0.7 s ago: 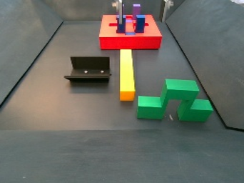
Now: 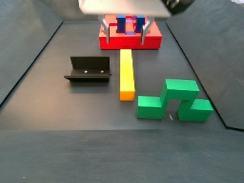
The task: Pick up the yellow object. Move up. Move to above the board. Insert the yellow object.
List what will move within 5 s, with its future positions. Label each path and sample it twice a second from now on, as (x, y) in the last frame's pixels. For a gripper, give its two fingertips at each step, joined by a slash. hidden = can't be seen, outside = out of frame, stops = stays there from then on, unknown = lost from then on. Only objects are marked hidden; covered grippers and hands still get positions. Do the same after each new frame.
long yellow block: (127, 74) (127, 74) (127, 74) (127, 74) (128, 74) (130, 74) (130, 73) (132, 67) (133, 55) (137, 7) hidden
gripper: (108, 39)/(139, 41) (110, 56)/(138, 58) (112, 67)/(138, 69) (113, 73)/(139, 75) (119, 74)/(135, 76) (123, 75)/(134, 75) (123, 75)/(135, 76) (124, 72)/(136, 73) (124, 57)/(137, 58) (125, 10)/(142, 11) outside

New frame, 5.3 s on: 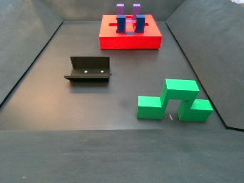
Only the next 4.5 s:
long yellow block: hidden hidden hidden (125, 0) (126, 2) (129, 4) (131, 6) (131, 8) (130, 12) (129, 18)
gripper: outside outside outside outside (123, 4)/(133, 4) (124, 5)/(133, 6) (125, 8)/(134, 8) (124, 9)/(134, 9) (122, 13)/(131, 13) (123, 19)/(132, 18)

